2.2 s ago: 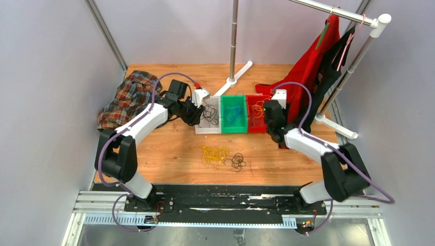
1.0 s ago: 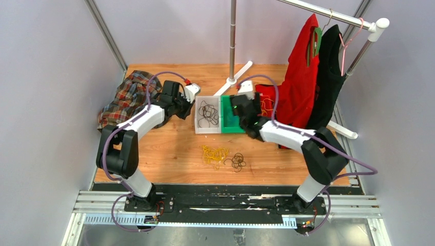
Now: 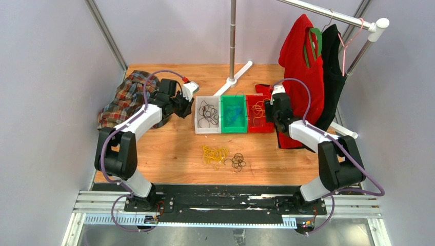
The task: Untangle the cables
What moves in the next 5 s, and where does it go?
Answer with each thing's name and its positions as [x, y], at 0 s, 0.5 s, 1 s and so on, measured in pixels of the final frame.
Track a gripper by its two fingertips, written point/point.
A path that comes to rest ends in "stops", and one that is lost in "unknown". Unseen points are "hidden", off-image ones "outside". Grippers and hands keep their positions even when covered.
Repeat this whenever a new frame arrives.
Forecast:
robot's left gripper: [189, 111]/[191, 112] [190, 111]/[192, 112] [193, 113]/[196, 115] [195, 113]/[198, 115] [195, 112]/[198, 114] [195, 112]/[197, 114] [195, 112]/[197, 113] [193, 113]/[197, 116] [197, 124]/[200, 130] [205, 146]/[206, 150] [203, 147]/[204, 153]
robot's right gripper: [269, 114]/[278, 113] [271, 111]/[274, 110] [267, 107]/[275, 105] [268, 110]/[272, 108] [266, 108]/[267, 108] [262, 101]/[263, 100] [258, 98]/[258, 98] [257, 111]/[267, 108] [256, 102]/[270, 98] [252, 122]/[262, 119] [249, 121]/[258, 118]

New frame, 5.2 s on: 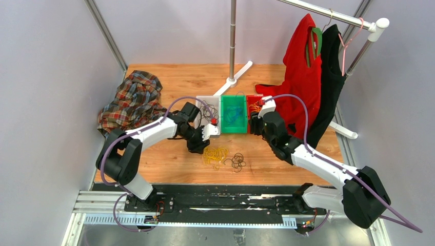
yellow cable: [214, 154] [211, 149] [207, 139] [210, 136] [211, 138] [212, 137] [211, 137] [205, 137] [212, 130] [222, 126] [212, 131]
yellow cable: [215, 156] [212, 153] [208, 145] [213, 142] [213, 148] [214, 148] [212, 145] [204, 146] [217, 136] [225, 129] [213, 133]
robot's left gripper: [203, 147]/[203, 153] [202, 146]/[202, 146] [201, 123]/[201, 123] [203, 122]/[203, 122] [206, 120]/[206, 120] [204, 112]/[204, 112] [204, 112]/[204, 112] [203, 112]/[203, 112] [198, 116]/[198, 116] [182, 120]/[186, 130] [196, 101]/[202, 123]
robot's right gripper: [250, 120]/[258, 119] [252, 118]/[255, 118] [224, 125]/[234, 120] [207, 127]/[215, 120] [200, 130]/[207, 124] [204, 136]/[210, 131] [212, 124]/[222, 113] [204, 130]/[213, 117] [212, 116]/[212, 115] [224, 109]/[225, 108] [213, 114]/[214, 113]

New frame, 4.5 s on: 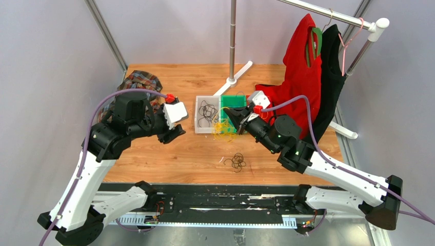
yellow cable: [223, 127] [211, 131] [204, 130] [201, 125] [198, 120] [190, 104] [156, 50] [164, 65] [189, 108] [198, 123] [229, 108]
yellow cable: [224, 130] [212, 133] [209, 137] [212, 140] [215, 143] hidden [229, 171] [225, 170] [220, 169] stops
robot's left gripper: [182, 119]/[186, 131] [198, 100]/[203, 122] [203, 111]/[207, 124] [205, 115]/[205, 115] [206, 111]/[206, 111] [200, 89]/[200, 89] [171, 35]/[171, 35] [145, 21]/[145, 21] [193, 88]/[193, 88] [200, 104]/[200, 104] [197, 106]/[205, 128]
robot's right gripper: [224, 109]/[224, 108] [212, 115]/[212, 114] [206, 120]/[206, 119] [205, 119]/[205, 118] [198, 133]/[202, 129] [207, 147]/[210, 143] [211, 157]/[215, 154] [203, 147]/[214, 139] [204, 127]/[216, 112] [202, 118]/[210, 107] [234, 91]/[235, 91]

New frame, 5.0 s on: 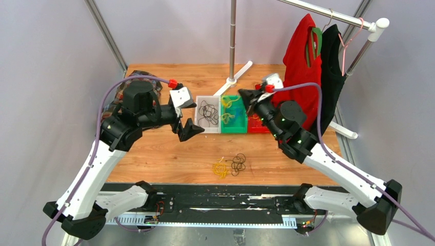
yellow cable: [228, 109] [257, 99] [262, 86] [267, 72] [272, 61] [270, 67] [261, 87] [257, 100] [256, 113] stops
robot's left gripper: [197, 106]/[205, 129] [189, 105]/[199, 127] [187, 105]/[197, 127] [187, 105]/[197, 128] [186, 106]/[197, 128] [186, 106]/[196, 129] [186, 107]/[196, 129] [186, 107]/[196, 129] [186, 108]/[195, 130] [187, 109]/[196, 131] [195, 127]/[202, 144]
robot's right gripper: [238, 90]/[238, 90] [268, 88]/[269, 88] [273, 77]/[274, 77] [273, 64]/[274, 64] [293, 36]/[294, 36] [279, 59]/[280, 59] [271, 76]/[271, 76] [266, 89]/[266, 89] [268, 104]/[269, 104] [263, 99]/[272, 97] [257, 105]/[267, 104]

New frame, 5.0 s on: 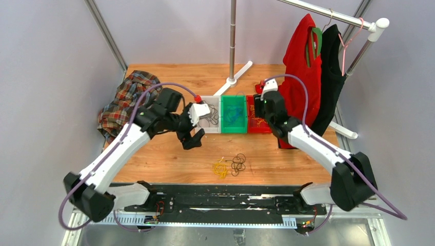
yellow cable: [220, 169] [220, 169] [220, 169] [220, 167] [216, 157] [213, 147] [213, 140] [218, 138] [233, 129] [248, 121] [257, 117]
robot's left gripper: [195, 127]/[202, 145] [213, 149]/[215, 163] [221, 151]/[223, 160] [221, 157]/[222, 160] [220, 133]/[220, 133] [213, 129]/[213, 129] [214, 126]/[214, 126] [215, 124]/[215, 127] [209, 117]/[213, 139] [207, 114]/[212, 136] [206, 113]/[212, 135]
robot's right gripper: [257, 106]/[267, 104] [254, 119]/[264, 118] [258, 118]/[264, 118] [259, 117]/[263, 117] [244, 119]/[252, 117] [217, 133]/[224, 126] [207, 135]/[211, 130] [219, 121]/[219, 121] [258, 91]/[258, 91] [263, 93]/[263, 93] [261, 106]/[262, 105]

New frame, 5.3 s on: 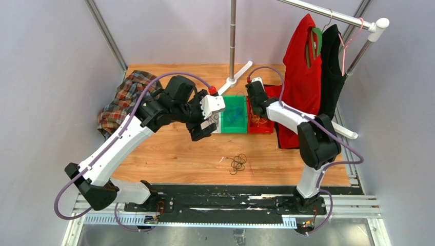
black cable: [237, 164] [237, 164] [237, 164] [233, 165] [229, 154] [216, 127] [207, 113] stops
robot's left gripper: [205, 113]/[211, 135] [202, 112]/[208, 133] [200, 114]/[207, 134] [200, 117]/[206, 137] [200, 118]/[207, 137] [176, 103]/[189, 118] [162, 95]/[178, 107] [162, 97]/[178, 108] [165, 123]/[181, 130] [158, 118]/[175, 122] [155, 119]/[173, 123]
robot's right gripper: [260, 108]/[263, 108] [257, 106]/[265, 105] [240, 149]/[246, 146] [239, 156]/[241, 156] [235, 143]/[235, 143] [219, 104]/[219, 104] [207, 97]/[208, 97] [219, 100]/[233, 94] [285, 117]/[301, 119] [309, 133]/[325, 140] [294, 127]/[310, 130]

